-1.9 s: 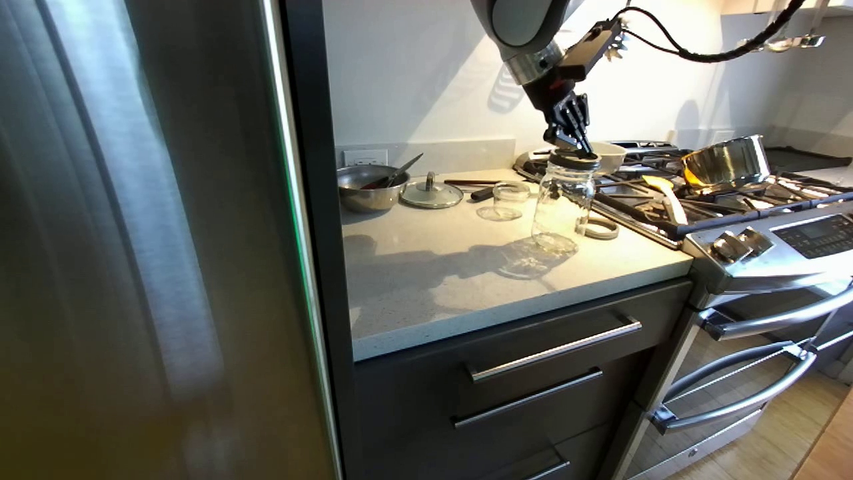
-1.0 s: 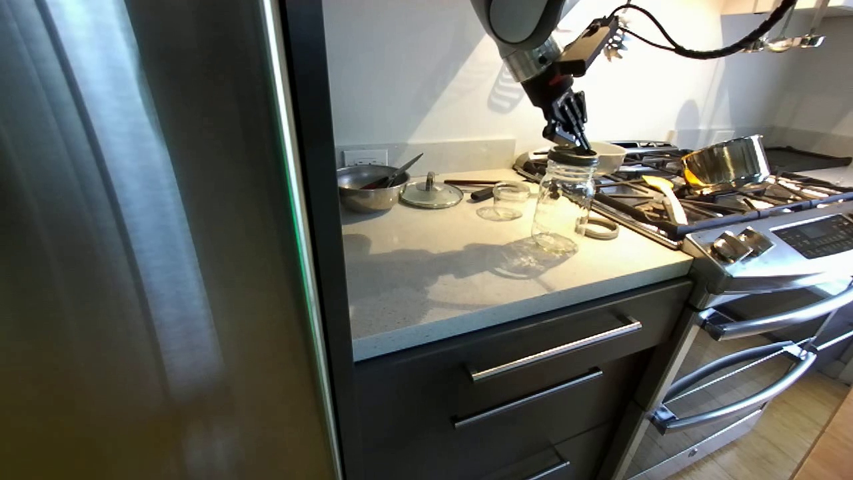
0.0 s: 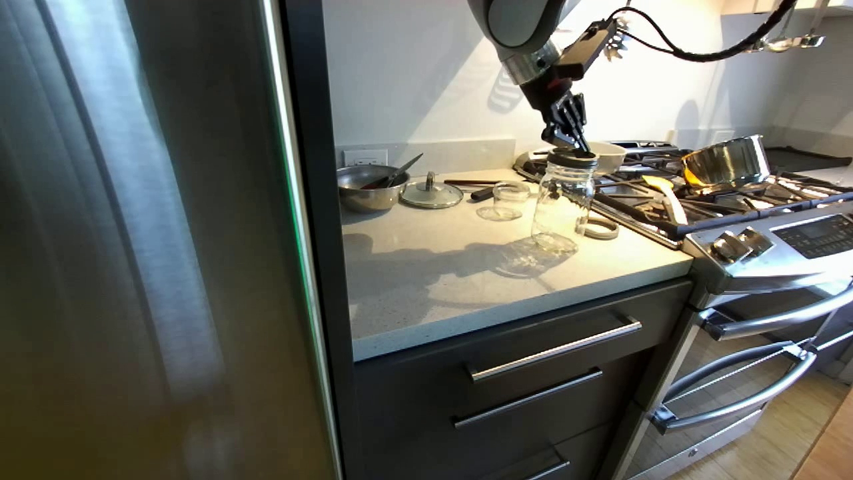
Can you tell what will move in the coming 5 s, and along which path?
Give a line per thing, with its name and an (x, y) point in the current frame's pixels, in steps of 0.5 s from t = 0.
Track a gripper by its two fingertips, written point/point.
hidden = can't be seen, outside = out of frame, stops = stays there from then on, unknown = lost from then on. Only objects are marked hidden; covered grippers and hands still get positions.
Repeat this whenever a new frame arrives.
gripper: (585, 153)/(583, 155) (585, 153)/(583, 155) (587, 153)/(585, 155) (589, 150)/(585, 158) (594, 140)/(578, 163) (591, 131)/(572, 159) (593, 128)/(573, 155) (594, 126)/(573, 153) (591, 130)/(570, 157) stops

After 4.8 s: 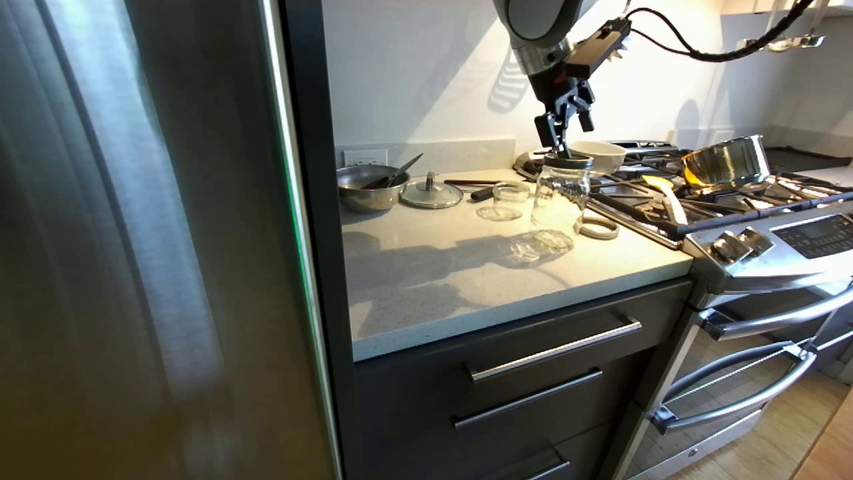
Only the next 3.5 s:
gripper: (588, 131)/(567, 158) (591, 138)/(570, 164) (595, 135)/(573, 161) (602, 133)/(579, 159) (604, 137)/(582, 163) (601, 130)/(578, 155) (593, 118)/(569, 143) (587, 101)/(558, 121)

